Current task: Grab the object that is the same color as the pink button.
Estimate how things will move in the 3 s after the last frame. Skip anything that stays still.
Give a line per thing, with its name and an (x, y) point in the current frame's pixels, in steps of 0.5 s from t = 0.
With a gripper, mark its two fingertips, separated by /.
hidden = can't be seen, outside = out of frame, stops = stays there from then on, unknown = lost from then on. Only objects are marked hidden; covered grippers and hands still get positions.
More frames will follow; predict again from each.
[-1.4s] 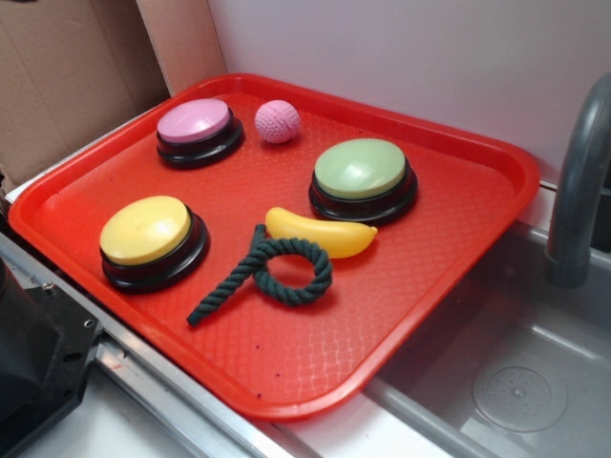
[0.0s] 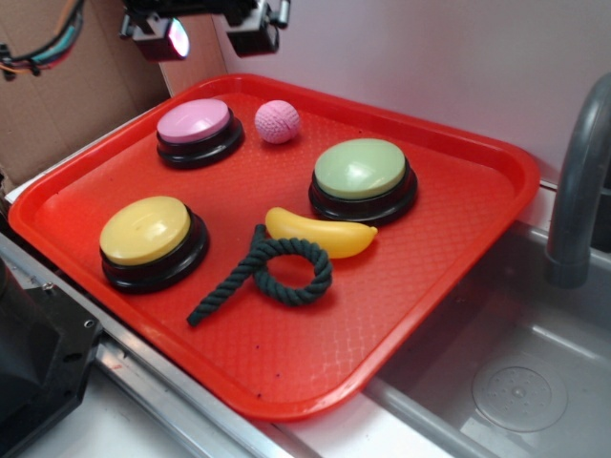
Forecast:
pink dimpled ball: (277, 122) (277, 122) (277, 122) (281, 121) (284, 120) (275, 117) (252, 68)
robot's right gripper: (186, 57)/(257, 50) (250, 85)/(313, 89) (258, 105)/(317, 118) (276, 106)/(321, 119) (287, 112)/(311, 120) (277, 114)/(295, 119) (251, 52)/(270, 51)

